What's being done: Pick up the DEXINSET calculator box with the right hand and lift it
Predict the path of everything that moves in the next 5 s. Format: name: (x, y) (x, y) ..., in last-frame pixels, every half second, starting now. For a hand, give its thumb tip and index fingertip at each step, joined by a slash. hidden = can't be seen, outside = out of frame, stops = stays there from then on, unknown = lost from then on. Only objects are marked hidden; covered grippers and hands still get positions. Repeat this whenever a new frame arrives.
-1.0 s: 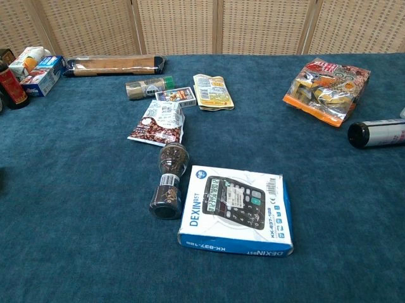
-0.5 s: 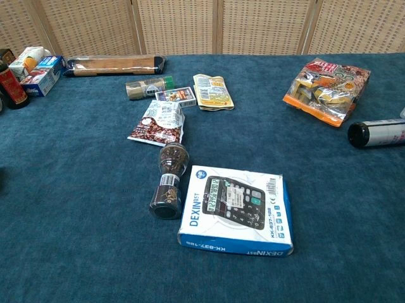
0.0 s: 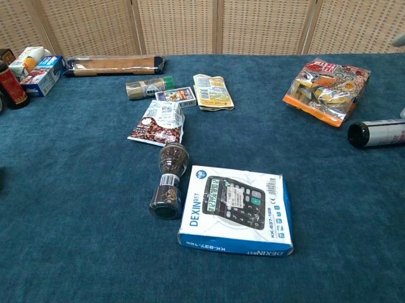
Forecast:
blue and white calculator box: (236, 210) (236, 210) (236, 210) (236, 210) (236, 210) (236, 210) (236, 210) (238, 197) (245, 164) (249, 148) (249, 148)
silver five-fingered robot hand: (404, 123)/(392, 43) (391, 183)/(336, 105) (355, 224)/(283, 147) (308, 241)/(241, 162) (278, 259)/(212, 180) (252, 260)/(189, 183) (236, 253)/(178, 179) (235, 231)/(183, 161) (244, 184)/(202, 122) (253, 168)/(216, 112) (247, 168)/(216, 117)

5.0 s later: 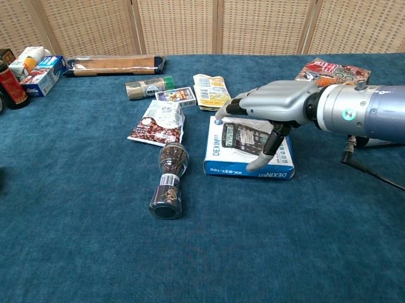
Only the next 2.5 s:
blue and white calculator box: (249, 148) (249, 141) (254, 144) (246, 103) (232, 26) hidden
silver five-fingered robot hand: (247, 168)/(216, 117) (248, 167)/(216, 114) (255, 165)/(218, 115) (249, 126)/(208, 68) (237, 49)/(193, 0) outside

